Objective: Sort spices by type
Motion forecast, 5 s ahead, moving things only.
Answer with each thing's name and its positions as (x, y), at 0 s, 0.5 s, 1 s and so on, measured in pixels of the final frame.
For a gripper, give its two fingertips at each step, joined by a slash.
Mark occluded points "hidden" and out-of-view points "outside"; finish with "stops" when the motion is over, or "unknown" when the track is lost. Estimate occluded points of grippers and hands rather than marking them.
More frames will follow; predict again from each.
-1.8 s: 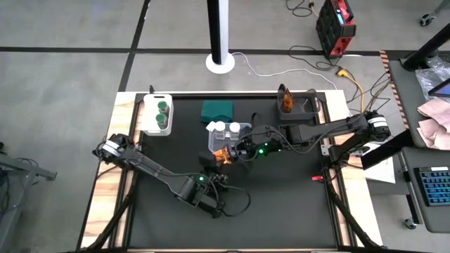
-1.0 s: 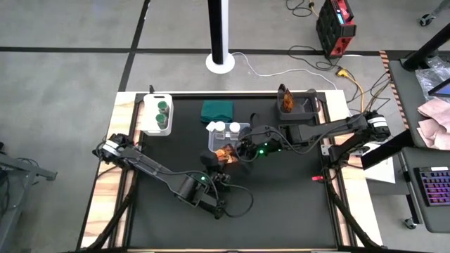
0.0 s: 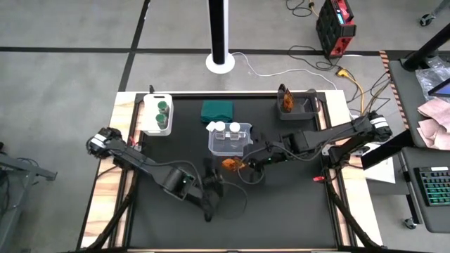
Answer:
orange spice packet: (233, 164) (234, 166) (234, 164) (234, 164) (234, 165) (234, 167) (233, 168) (232, 167) (232, 168) (232, 171) (230, 172)
left gripper: (217, 166)/(224, 177) (226, 161)/(228, 174) (232, 159)/(233, 171) (233, 162)/(233, 169) (232, 165)/(232, 168) (231, 166)/(231, 169) (231, 167)/(231, 170) (231, 167)/(231, 170) (230, 167)/(230, 170) (228, 168)/(228, 176) (220, 170)/(217, 182)
right gripper: (240, 162)/(240, 164) (240, 165)/(241, 168) (240, 164)/(240, 167) (239, 164)/(240, 167) (239, 162)/(241, 169) (242, 161)/(245, 171) (242, 160)/(246, 173) (239, 161)/(243, 174) (236, 163)/(240, 173) (238, 169)/(239, 174) (237, 172)/(238, 175)

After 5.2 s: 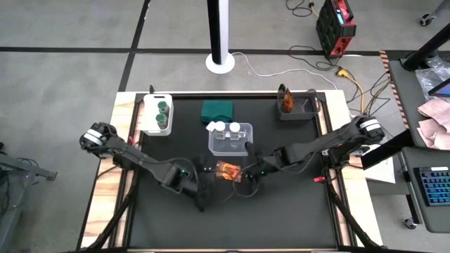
orange spice packet: (229, 171) (226, 171) (226, 171) (227, 173) (230, 179) (231, 182) (230, 181) (233, 174) (243, 167) (246, 163) (244, 161)
left gripper: (214, 171)/(211, 184) (208, 179)/(203, 192) (209, 178)/(204, 191) (209, 178)/(204, 191) (211, 179)/(206, 192) (212, 181)/(208, 194) (213, 181)/(209, 194) (212, 176)/(212, 189) (219, 172)/(218, 183) (225, 163)/(226, 175) (230, 153)/(234, 165)
right gripper: (236, 172)/(237, 175) (233, 171)/(233, 174) (233, 171)/(233, 174) (234, 174)/(233, 177) (237, 181)/(236, 183) (240, 184)/(239, 187) (238, 184)/(236, 187) (240, 181)/(238, 183) (251, 175)/(248, 176) (253, 171)/(250, 173) (251, 169)/(248, 170)

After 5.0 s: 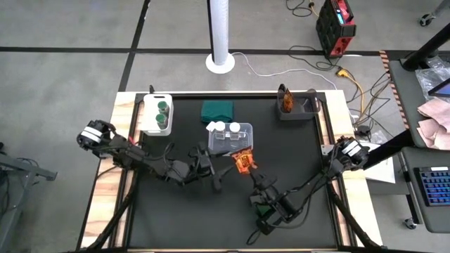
orange spice packet: (244, 161) (242, 160) (240, 162) (232, 164) (226, 168) (229, 177) (231, 182) (231, 182) (232, 180) (234, 179) (245, 151)
left gripper: (230, 153)/(234, 165) (233, 155)/(236, 167) (240, 162)/(240, 164) (231, 164)/(232, 167) (224, 168)/(225, 171) (225, 177)/(225, 180) (225, 181)/(225, 184) (225, 181)/(225, 184) (225, 179)/(225, 185) (224, 175)/(224, 187) (221, 174)/(219, 188)
right gripper: (251, 169)/(248, 170) (249, 168)/(246, 169) (248, 168)/(245, 169) (249, 167)/(244, 174) (248, 167)/(243, 178) (239, 168)/(241, 181) (234, 172)/(238, 184) (235, 177)/(237, 182) (237, 178)/(238, 180) (239, 176)/(240, 179) (250, 149)/(251, 152)

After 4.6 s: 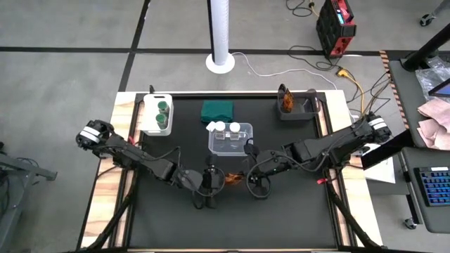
orange spice packet: (234, 179) (248, 144) (264, 111) (284, 94) (290, 97) (292, 100) (289, 98) (292, 100) (295, 102) (296, 103) hidden
left gripper: (224, 174)/(224, 188) (220, 174)/(217, 188) (216, 174)/(212, 187) (212, 168)/(210, 181) (204, 156)/(203, 167) (203, 148)/(203, 154) stops
right gripper: (240, 176)/(240, 179) (253, 142)/(253, 145) (267, 112)/(268, 114) (287, 95)/(286, 97) (292, 97)/(291, 100) (294, 100)/(293, 103) (291, 98)/(291, 101) (294, 99)/(293, 102) (296, 101)/(295, 104) stops

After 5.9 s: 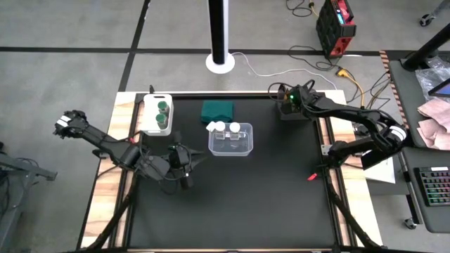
left gripper: (205, 151)/(206, 157) (205, 151)/(206, 157) (205, 151)/(206, 157) (205, 151)/(206, 157) (205, 151)/(206, 157) (205, 151)/(206, 157) (205, 151)/(206, 157) (212, 145)/(212, 153) (191, 141)/(190, 148) (169, 137)/(169, 142) (171, 139)/(171, 144)
right gripper: (297, 103)/(297, 106) (297, 103)/(297, 106) (298, 103)/(296, 107) (299, 100)/(295, 109) (297, 98)/(293, 109) (288, 91)/(284, 103) (269, 124)/(268, 136) (241, 126)/(241, 134) (244, 125)/(245, 131) (266, 126)/(266, 132) (283, 130)/(283, 136)

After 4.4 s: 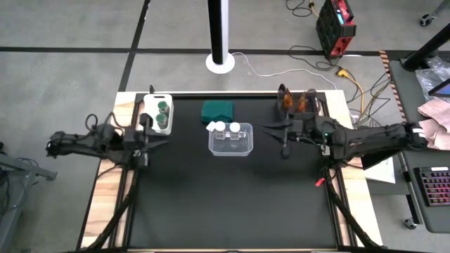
left gripper: (169, 137)/(169, 142) (171, 139)/(171, 144) (176, 144)/(176, 149) stops
right gripper: (262, 126)/(262, 131) (280, 129)/(280, 135) (291, 131)/(291, 136) (295, 145)/(295, 151) (285, 153)/(286, 157) stops

